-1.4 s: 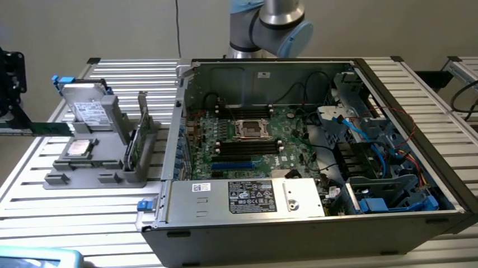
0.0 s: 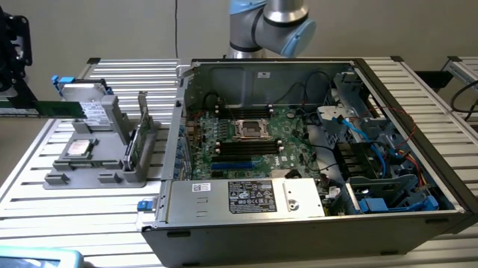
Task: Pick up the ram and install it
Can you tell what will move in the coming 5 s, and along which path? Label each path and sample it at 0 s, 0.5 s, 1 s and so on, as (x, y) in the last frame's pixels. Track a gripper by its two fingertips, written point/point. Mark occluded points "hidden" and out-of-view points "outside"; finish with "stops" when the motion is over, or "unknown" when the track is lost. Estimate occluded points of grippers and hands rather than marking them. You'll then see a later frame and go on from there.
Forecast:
green RAM stick: (32, 109) (37, 107) (41, 105) (48, 102) (62, 100) (76, 98) (93, 95) (111, 91) (128, 88) (144, 87) (159, 87)
gripper: (30, 104)/(29, 105) (38, 100)/(38, 101) (41, 99)/(40, 101) (47, 97)/(47, 98) (59, 95)/(58, 96) (77, 93)/(76, 94) (95, 90)/(95, 91) (113, 86)/(113, 87) (131, 82)/(130, 84) (143, 79)/(143, 80) (160, 78)/(159, 79)

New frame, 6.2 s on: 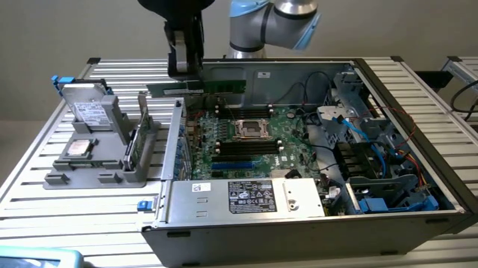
green RAM stick: (196, 89) (213, 92) (229, 96) (244, 100) (258, 102) (265, 102) (267, 103) (267, 102) (264, 101) (259, 100) (251, 102)
gripper: (199, 83)/(199, 85) (216, 87)/(216, 88) (232, 91)/(232, 92) (247, 95)/(247, 96) (260, 97)/(260, 98) (267, 97)/(267, 99) (268, 98)/(268, 99) (266, 97)/(266, 98) (264, 95)/(264, 96) (258, 95)/(258, 96) (251, 97)/(251, 98)

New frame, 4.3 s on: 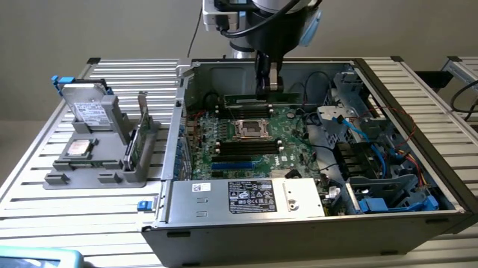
green RAM stick: (262, 100) (254, 101) (249, 103) stops
gripper: (261, 95)/(261, 96) (253, 96)/(253, 97) (251, 99)/(251, 100) stops

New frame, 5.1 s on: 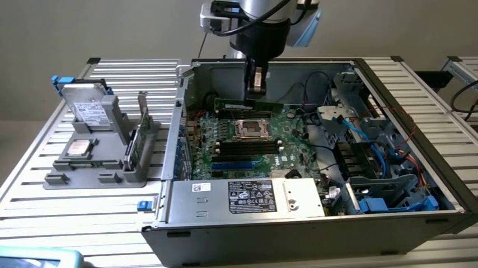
green RAM stick: (249, 106) (250, 107) (250, 108) (249, 109) (248, 112) (247, 115) (247, 119) (247, 122) (248, 126) (249, 129) (250, 131)
gripper: (248, 102)/(249, 103) (249, 103)/(249, 104) (251, 103)/(251, 104) (248, 106)/(248, 106) (248, 108)/(248, 109) (247, 111)/(247, 112) (247, 115)/(247, 115) (247, 118)/(247, 119) (247, 122)/(247, 123) (247, 125)/(247, 126) (249, 126)/(249, 127)

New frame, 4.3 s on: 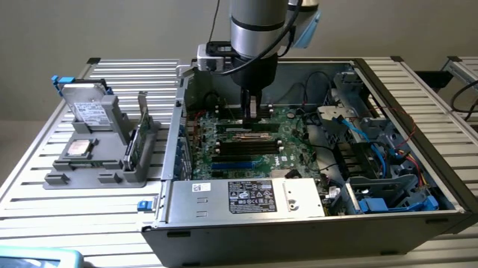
green RAM stick: (248, 128) (249, 130) (251, 132) (252, 134) (254, 136) (253, 138) (251, 139) (250, 141) stops
gripper: (247, 124)/(247, 125) (248, 126)/(248, 127) (252, 127)/(252, 128) (253, 130)/(254, 130) (254, 132)/(254, 133) (253, 133)/(253, 134) (252, 134)/(252, 135) (249, 136)/(249, 137) stops

